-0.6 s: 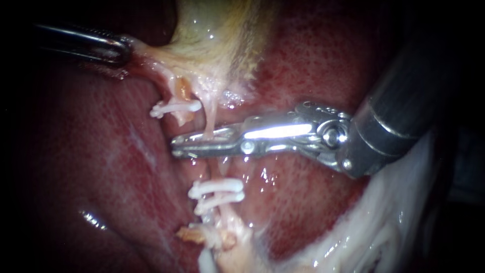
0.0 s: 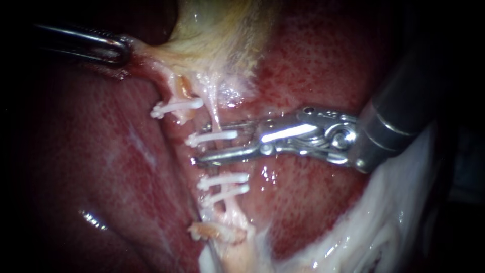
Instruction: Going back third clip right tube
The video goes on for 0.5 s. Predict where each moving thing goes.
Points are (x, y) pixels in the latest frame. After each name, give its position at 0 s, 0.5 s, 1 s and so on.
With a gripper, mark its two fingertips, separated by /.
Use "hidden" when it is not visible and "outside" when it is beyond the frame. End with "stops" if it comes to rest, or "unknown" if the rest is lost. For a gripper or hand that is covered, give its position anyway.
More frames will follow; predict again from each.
right gripper: (204, 127)/(192, 161) (269, 131)/(266, 173)

